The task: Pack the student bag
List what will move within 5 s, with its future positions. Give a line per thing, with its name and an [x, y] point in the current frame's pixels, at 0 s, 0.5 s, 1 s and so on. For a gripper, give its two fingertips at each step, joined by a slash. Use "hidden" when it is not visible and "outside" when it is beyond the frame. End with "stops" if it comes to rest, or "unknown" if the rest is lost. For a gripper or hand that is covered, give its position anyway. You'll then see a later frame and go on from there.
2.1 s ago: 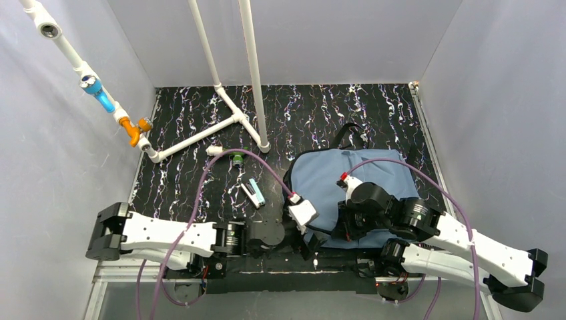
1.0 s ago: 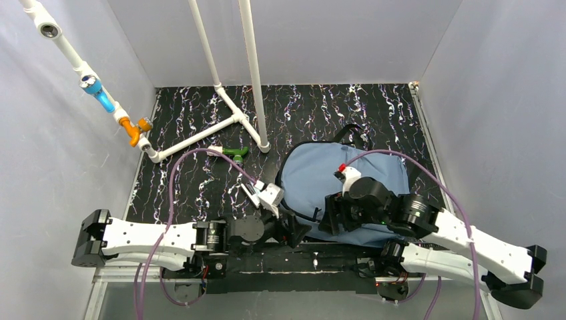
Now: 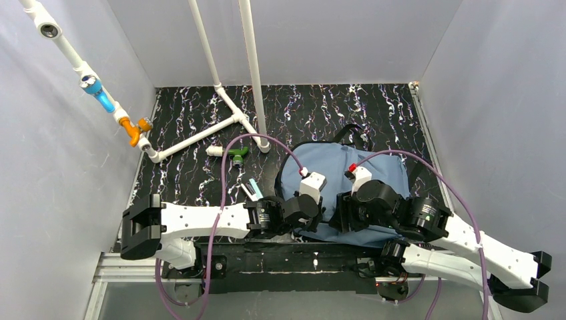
blue backpack: [346, 193] [347, 190] [348, 188] [347, 188] [346, 186] [345, 185] [341, 183] [345, 171] [348, 169] stops
robot's left gripper: [321, 214]/[322, 214] [312, 202]/[312, 202] [317, 197]/[317, 197] [296, 182]/[296, 182] [288, 168]/[288, 168] [292, 175]/[292, 175] [298, 192]/[298, 192] [325, 200]/[325, 200] [330, 203]/[330, 203] [309, 199]/[309, 199] [290, 177]/[290, 177]
robot's right gripper: [329, 223]/[342, 219] [309, 221]/[324, 204] [318, 203]/[321, 199] [320, 194]/[320, 194] [314, 200]/[334, 183] [338, 196]/[363, 203] [345, 168]/[368, 181] [355, 158]/[381, 166] [343, 190]/[360, 205] [358, 204]/[359, 204] [366, 193]/[376, 200]

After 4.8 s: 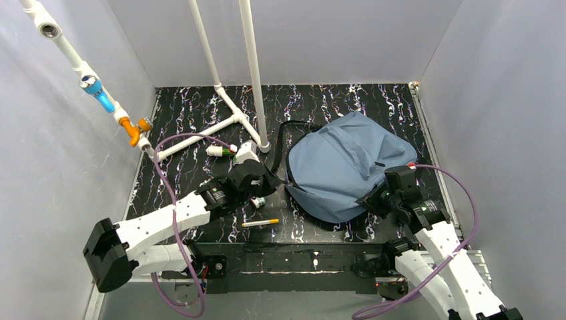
robot's left gripper: [279, 179]/[279, 179] [300, 181]/[300, 181] [302, 183]/[302, 183] [297, 184]/[297, 184] [286, 152]/[286, 152] [285, 153]/[285, 153] [287, 160]/[287, 160] [287, 162]/[287, 162] [288, 164]/[288, 164] [272, 170]/[287, 170] [297, 183]/[297, 183]
robot's right gripper: [361, 203]/[361, 203] [356, 177]/[379, 184] [307, 207]/[321, 191] [312, 196]/[312, 196] [318, 198]/[318, 198] [301, 208]/[317, 183] [291, 177]/[298, 160] [285, 179]/[287, 165] [285, 172]/[287, 164] [287, 157]/[287, 157] [290, 156]/[290, 156]

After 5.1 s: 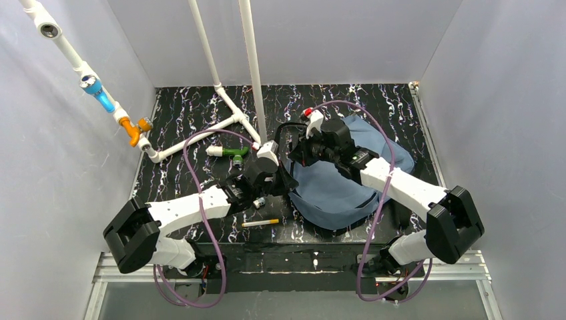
robot's left gripper: [297, 182]/[297, 182] [296, 187]/[296, 187] [294, 188]/[294, 188] [292, 188]/[292, 188] [285, 197]/[302, 197] [284, 177]/[303, 178] [281, 177]/[302, 178] [294, 186]/[305, 185] [296, 188]/[304, 187] [297, 189]/[305, 188] [317, 181]/[333, 193]
robot's right gripper: [290, 154]/[290, 154] [295, 136]/[295, 136] [303, 135]/[303, 135] [312, 132]/[312, 132] [322, 119]/[322, 119] [317, 115]/[335, 115] [379, 143]/[404, 153] [375, 168]/[382, 179] [375, 172]/[379, 182] [375, 174]/[376, 177] [377, 173]/[377, 173]

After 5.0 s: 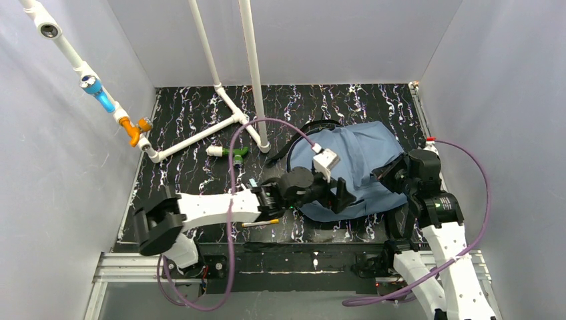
robot's left gripper: [340, 182]/[354, 196] [355, 178]/[361, 182] [354, 180]/[354, 180] [353, 183]/[353, 183] [350, 183]/[350, 183] [321, 180]/[341, 196] [275, 196]/[295, 206] [305, 168]/[323, 168] [339, 152]/[355, 152] [367, 156]/[369, 156] [350, 166]/[350, 166]
robot's right gripper: [375, 171]/[375, 171] [364, 161]/[364, 161] [358, 148]/[358, 148] [350, 122]/[350, 122] [336, 115]/[339, 116] [334, 113]/[356, 113] [355, 145]/[375, 146] [333, 165]/[358, 161] [363, 143]/[393, 145] [395, 146]/[401, 147] [359, 150]/[375, 148]

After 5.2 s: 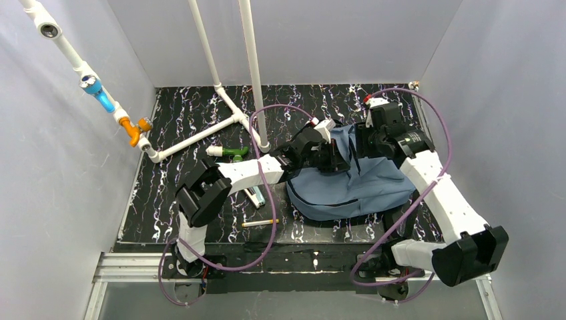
robot's right gripper: [357, 152]/[373, 150] [358, 158]/[370, 155] [355, 165]/[371, 160] [374, 159]/[376, 159] [361, 150]/[372, 149] [354, 154]/[367, 151] [350, 155]/[368, 151] [347, 157]/[363, 155] [360, 151]/[360, 151] [372, 139]/[372, 139] [352, 148]/[363, 146]

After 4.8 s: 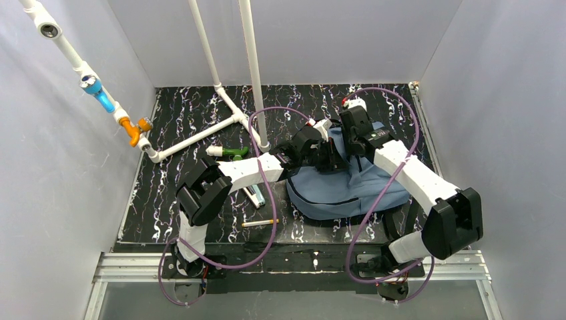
white pen with orange cap: [260, 223] [260, 223] [260, 223] [260, 223] [260, 223] [262, 225] [282, 206] [330, 162] [347, 163] [347, 164] [350, 159]
robot's left gripper: [347, 166]/[347, 166] [348, 168]/[348, 168] [329, 169]/[342, 172] [259, 206]/[275, 223] [259, 212]/[275, 225] [268, 219]/[272, 222] [271, 205]/[273, 205] [337, 148]/[338, 148] [347, 157]/[348, 156] [345, 159]/[346, 159] [352, 148]/[352, 148]
robot's right gripper: [352, 148]/[364, 146] [358, 136]/[358, 136] [357, 139]/[357, 139] [354, 140]/[354, 140] [354, 142]/[354, 142] [353, 141]/[353, 141] [353, 142]/[353, 142] [348, 143]/[348, 143] stops

